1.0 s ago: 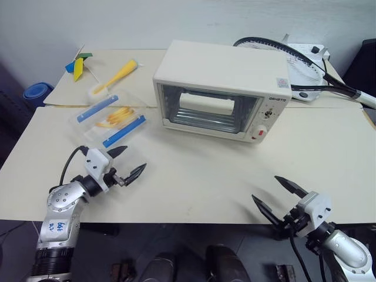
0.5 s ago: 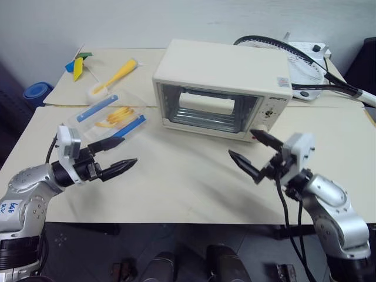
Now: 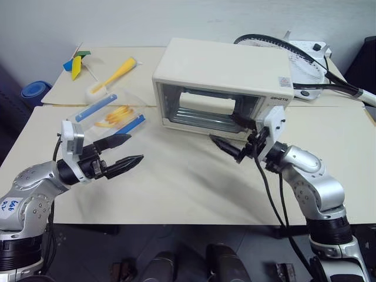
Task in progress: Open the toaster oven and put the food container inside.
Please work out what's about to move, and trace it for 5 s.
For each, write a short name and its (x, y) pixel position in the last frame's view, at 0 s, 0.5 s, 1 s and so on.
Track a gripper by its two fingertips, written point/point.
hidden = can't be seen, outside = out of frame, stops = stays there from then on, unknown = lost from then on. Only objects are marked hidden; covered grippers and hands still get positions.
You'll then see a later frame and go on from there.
glass toaster oven door with white handle: (206, 111) (204, 111) (202, 117) (202, 128) (201, 140) (201, 152) (205, 154) (204, 156) (202, 156) (200, 155) (198, 155)
clear food container with blue clips and fries: (110, 119) (109, 120) (109, 120) (110, 119) (111, 119) (112, 119) (118, 118) (116, 121) (112, 130) (108, 139) (138, 149)
left gripper: (131, 136)/(144, 156) (129, 126)/(141, 146) (130, 116)/(140, 132) (131, 103)/(138, 113) (154, 118)/(157, 122) (142, 144)/(148, 145) (77, 152)/(95, 149) (45, 139)/(68, 135) (58, 138)/(73, 136) (71, 136)/(77, 136) (108, 135)/(109, 137)
right gripper: (230, 116)/(209, 135) (232, 123)/(211, 143) (230, 126)/(210, 148) (224, 141)/(205, 167) (237, 162)/(220, 188) (250, 166)/(234, 192) (241, 143)/(224, 172) (236, 131)/(220, 161) (237, 135)/(221, 165) (239, 139)/(223, 168) (246, 144)/(229, 171)

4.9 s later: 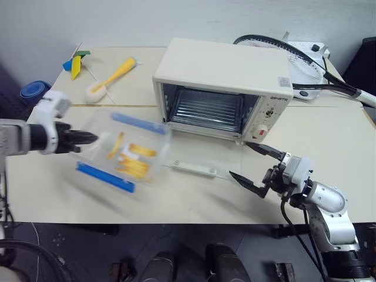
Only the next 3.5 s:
glass toaster oven door with white handle: (199, 155) (197, 155) (193, 155) (197, 154) (195, 153) (192, 154) (190, 149) (200, 117)
clear food container with blue clips and fries: (126, 151) (187, 139) (188, 141) (194, 134) (201, 112) (198, 106) (197, 106) (202, 106)
left gripper: (97, 136)/(98, 139) (153, 128)/(154, 130) (136, 115)/(143, 123) (159, 139)/(162, 143) (174, 122)/(176, 125) (158, 126)/(164, 137) (135, 138)/(136, 164) (120, 150)/(128, 175)
right gripper: (244, 143)/(229, 171) (252, 147)/(233, 173) (240, 160)/(226, 182) (211, 163)/(209, 168) (216, 133)/(215, 134) (241, 145)/(240, 147) (228, 162)/(228, 163) (239, 138)/(235, 143)

